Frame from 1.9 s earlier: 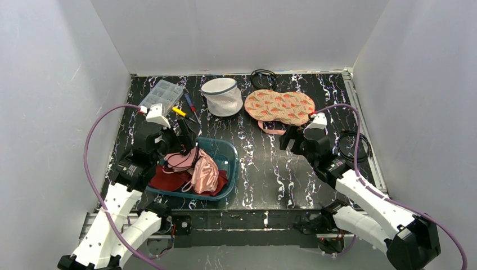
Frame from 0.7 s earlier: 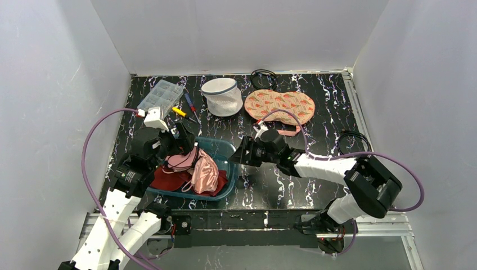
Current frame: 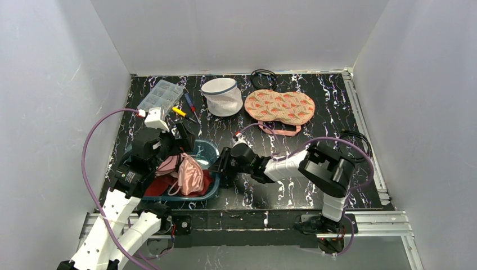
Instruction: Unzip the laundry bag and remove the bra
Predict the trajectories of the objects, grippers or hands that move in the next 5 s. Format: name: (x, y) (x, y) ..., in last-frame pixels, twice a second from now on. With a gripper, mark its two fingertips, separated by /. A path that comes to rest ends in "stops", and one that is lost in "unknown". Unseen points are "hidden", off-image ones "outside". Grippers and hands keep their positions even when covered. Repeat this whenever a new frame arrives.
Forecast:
peach patterned laundry bag: (279, 108) (279, 108) (279, 108) (279, 108) (279, 108) (279, 108) (277, 113) (271, 139) (262, 164) (257, 169) (255, 169)
teal plastic bin of clothes: (173, 170) (160, 169) stops
robot's left gripper: (173, 137)/(195, 135) (173, 138)/(195, 135) (174, 137)/(195, 135) (176, 137)/(198, 135) (178, 137)/(200, 137) (180, 138)/(202, 138) (181, 138)/(202, 138) (193, 143)/(213, 148) (228, 175)/(248, 183) (231, 177)/(253, 182) (238, 196)/(258, 205)
robot's right gripper: (209, 168)/(214, 170) (191, 168)/(203, 172) (210, 154)/(229, 154) (305, 123)/(319, 134) (310, 117)/(318, 132) (306, 108)/(310, 115) (306, 111)/(306, 111) (303, 146)/(303, 146) (291, 169)/(291, 169) (286, 151)/(303, 158) (272, 137)/(286, 139)

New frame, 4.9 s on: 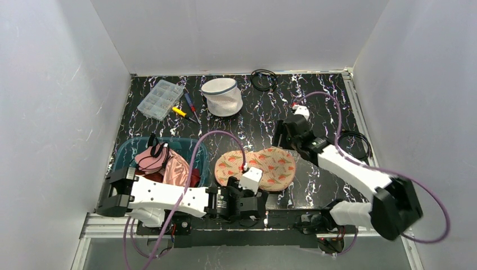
peach patterned laundry bag: (255, 169) (255, 169) (256, 166) (257, 162) (257, 160) (252, 158) (249, 156) (248, 154) (246, 154) (246, 156) (248, 153)
robot's left gripper: (239, 196)/(260, 205) (239, 193)/(248, 196) (236, 181)/(243, 181) (231, 161)/(241, 161) (216, 162)/(234, 161) (213, 167)/(231, 167) (209, 167)/(227, 167) (230, 183)/(249, 188) (230, 192)/(248, 197) (231, 182)/(248, 185) (233, 163)/(251, 163)
robot's right gripper: (274, 138)/(289, 141) (269, 147)/(280, 148) (273, 158)/(285, 161) (274, 165)/(289, 170) (276, 172)/(287, 175) (262, 186)/(268, 188) (250, 163)/(266, 164) (275, 132)/(289, 140) (268, 131)/(274, 134) (280, 154)/(284, 156) (279, 165)/(291, 173)

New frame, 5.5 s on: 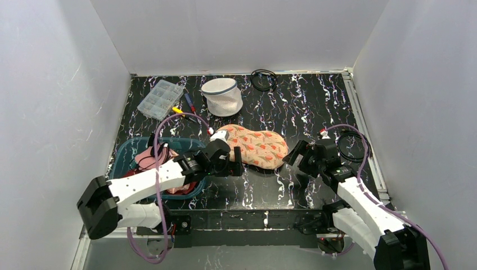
peach patterned laundry bag: (251, 147) (250, 147) (250, 147) (250, 148) (250, 150) (252, 154) (253, 157) (252, 156) (250, 153) (251, 149) (251, 148)
robot's left gripper: (223, 170)/(244, 169) (223, 174)/(243, 175) (225, 173)/(244, 174) (227, 175)/(245, 176) (236, 181)/(254, 179) (240, 181)/(256, 172) (238, 182)/(254, 173) (234, 185)/(249, 177) (231, 182)/(247, 175) (231, 179)/(247, 170) (241, 173)/(256, 162)
robot's right gripper: (284, 159)/(299, 167) (280, 151)/(293, 158) (278, 153)/(287, 160) (278, 157)/(281, 160) (277, 161)/(277, 161) (279, 169)/(279, 169) (280, 173)/(291, 181) (273, 171)/(280, 177) (273, 168)/(273, 168) (273, 163)/(273, 163) (273, 161)/(273, 161)

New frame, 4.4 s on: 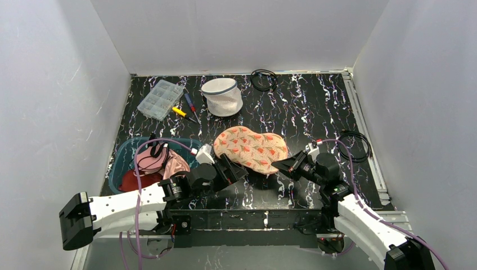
peach patterned laundry bag: (250, 149) (251, 148) (252, 147) (254, 147) (255, 149) (250, 153) (241, 152) (237, 153) (236, 153) (236, 151) (237, 149)
robot's left gripper: (231, 179)/(247, 171) (240, 173)/(255, 162) (242, 169)/(256, 156) (243, 163)/(252, 151) (247, 158)/(251, 153) (243, 157)/(244, 156) (238, 152)/(239, 151) (230, 149)/(232, 148) (227, 154)/(228, 153) (229, 151)/(231, 150) (230, 149)/(231, 148)
robot's right gripper: (273, 163)/(273, 163) (273, 162)/(273, 162) (273, 161)/(273, 161) (273, 161)/(273, 161) (274, 162)/(274, 162) (272, 156)/(278, 165) (283, 145)/(300, 147) (278, 133)/(301, 132) (270, 155)/(288, 152) (259, 171)/(269, 168) (254, 170)/(263, 168)

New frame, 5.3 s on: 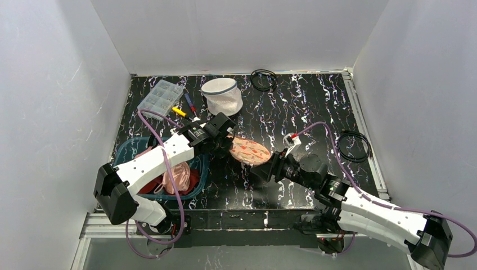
peach patterned laundry bag: (238, 148) (237, 146) (236, 144) (236, 143) (236, 143) (236, 143) (236, 143) (236, 143) (236, 143) (244, 145) (251, 147)
robot's left gripper: (229, 149)/(230, 148) (229, 149)/(230, 147) (225, 143)/(226, 141) (225, 145)/(226, 144) (226, 146)/(226, 144) (226, 145)/(227, 144) (227, 145)/(227, 144) (227, 145)/(227, 143) (227, 146)/(227, 144) (232, 146)/(232, 144) (251, 146)/(252, 145)
robot's right gripper: (251, 168)/(259, 166) (250, 166)/(257, 164) (247, 168)/(254, 165) (248, 161)/(256, 159) (248, 158)/(254, 157) (249, 158)/(253, 156) (250, 157)/(253, 156) (251, 156)/(251, 156) (254, 157)/(254, 157) (264, 160)/(264, 160) (271, 171)/(271, 171)

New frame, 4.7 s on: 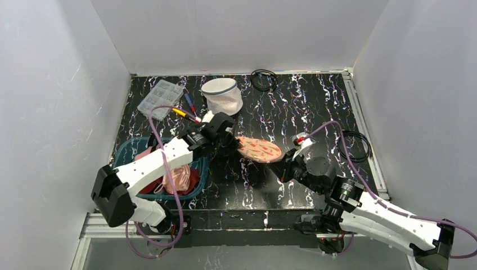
peach patterned laundry bag: (250, 147) (253, 147) (254, 147) (251, 148) (249, 150) (249, 151) (250, 152) (261, 151) (269, 151) stops
robot's left gripper: (239, 147)/(241, 145) (258, 136)/(260, 135) (227, 169)/(245, 164) (231, 185)/(246, 176) (236, 175)/(246, 168) (242, 171)/(243, 170) (238, 167)/(239, 167) (241, 163)/(242, 163) (236, 167)/(250, 163) (230, 182)/(244, 173) (241, 179)/(251, 172)
robot's right gripper: (268, 163)/(268, 163) (268, 170)/(268, 170) (260, 176)/(260, 176) (253, 177)/(253, 177) (250, 181)/(250, 181) (252, 182)/(252, 182) (260, 182)/(260, 182) (266, 184)/(266, 184) (261, 186)/(261, 186) (252, 183)/(252, 183) (250, 183)/(250, 183)

